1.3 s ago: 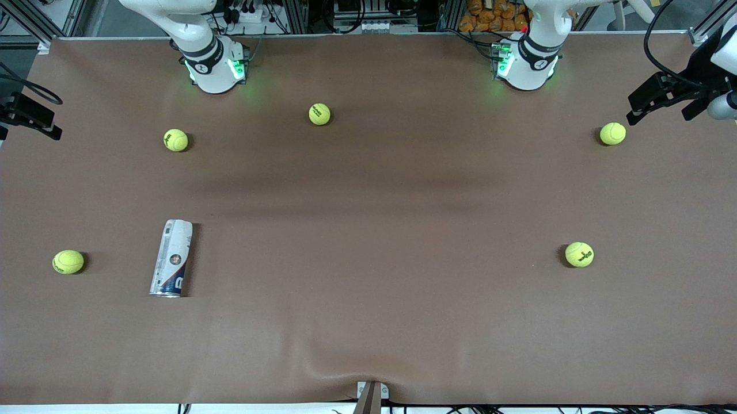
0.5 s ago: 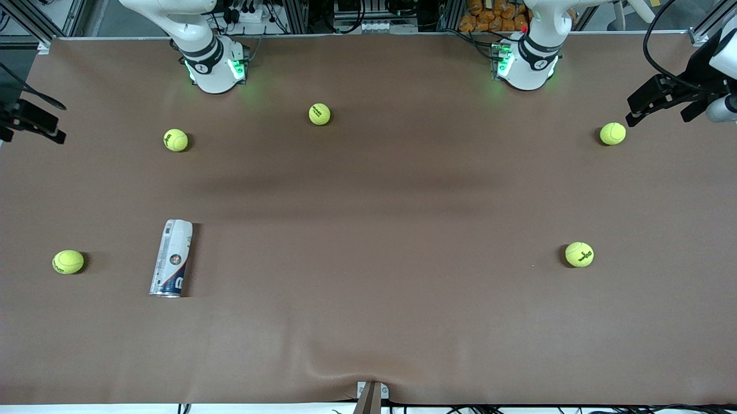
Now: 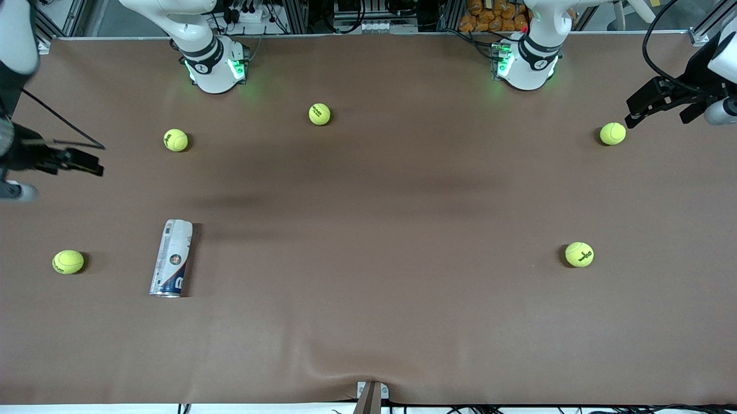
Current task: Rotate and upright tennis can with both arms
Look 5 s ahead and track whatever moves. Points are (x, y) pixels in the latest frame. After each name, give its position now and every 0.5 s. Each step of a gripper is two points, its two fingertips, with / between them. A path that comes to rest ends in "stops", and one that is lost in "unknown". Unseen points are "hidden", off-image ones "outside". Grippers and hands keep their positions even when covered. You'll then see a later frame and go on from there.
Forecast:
white and blue tennis ball can: (172, 258) (172, 258) (172, 258) (172, 258) (172, 258) (172, 259) (169, 269) (234, 270) (294, 259) (325, 240) (357, 220)
robot's right gripper: (58, 170)/(100, 171) (107, 225)/(142, 225) (145, 249)/(175, 248) (156, 258)/(185, 256) (161, 257)/(189, 254) (163, 258)/(189, 255) (160, 270)/(181, 263) (207, 289)/(226, 271) (308, 253)/(318, 229) (362, 214)/(361, 192) (362, 226)/(361, 205)

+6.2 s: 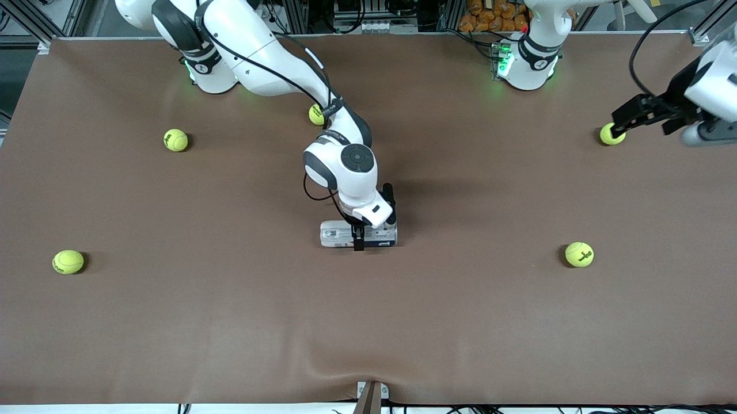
white and blue tennis ball can: (359, 235) (359, 235) (359, 231) (359, 233) (359, 233) (359, 233) (359, 233) (356, 237) (350, 242) (351, 225) (364, 197)
robot's left gripper: (613, 135)/(660, 131) (553, 160)/(591, 161) (489, 183)/(512, 178) (434, 201)/(447, 189) (410, 222)/(419, 214) (400, 237)/(410, 234) (387, 237)/(395, 234) (377, 239)/(379, 239) (375, 248)/(375, 248) (376, 230)/(377, 230) (373, 197)/(374, 197)
robot's right gripper: (357, 248)/(356, 221) (359, 249)/(357, 222) (356, 243)/(356, 214) (336, 252)/(342, 221) (278, 269)/(298, 238) (190, 258)/(223, 230) (93, 211)/(132, 190) (47, 165)/(90, 158) (15, 134)/(62, 140) (18, 127)/(64, 134) (21, 127)/(67, 133)

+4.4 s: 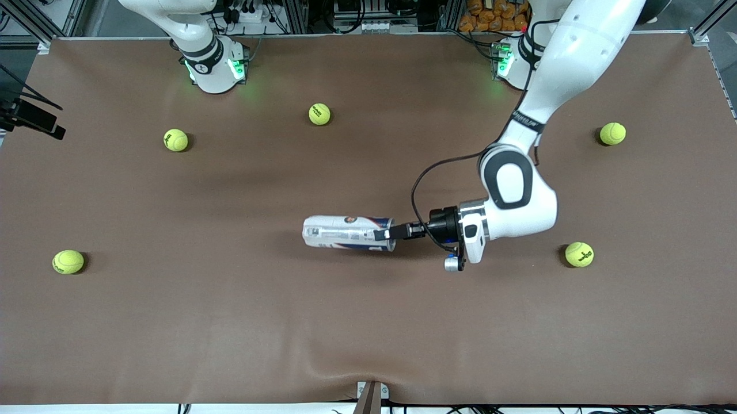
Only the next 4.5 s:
white and blue tennis ball can: (348, 232) (361, 204) (371, 188) stops
robot's left gripper: (374, 237)/(375, 237) (376, 206)/(377, 206) (368, 180)/(370, 180) (357, 177)/(359, 178) (353, 186)/(355, 187) (341, 185)/(364, 190) (363, 160)/(406, 163) (509, 149)/(560, 142) (613, 144)/(663, 136) (634, 141)/(683, 132)

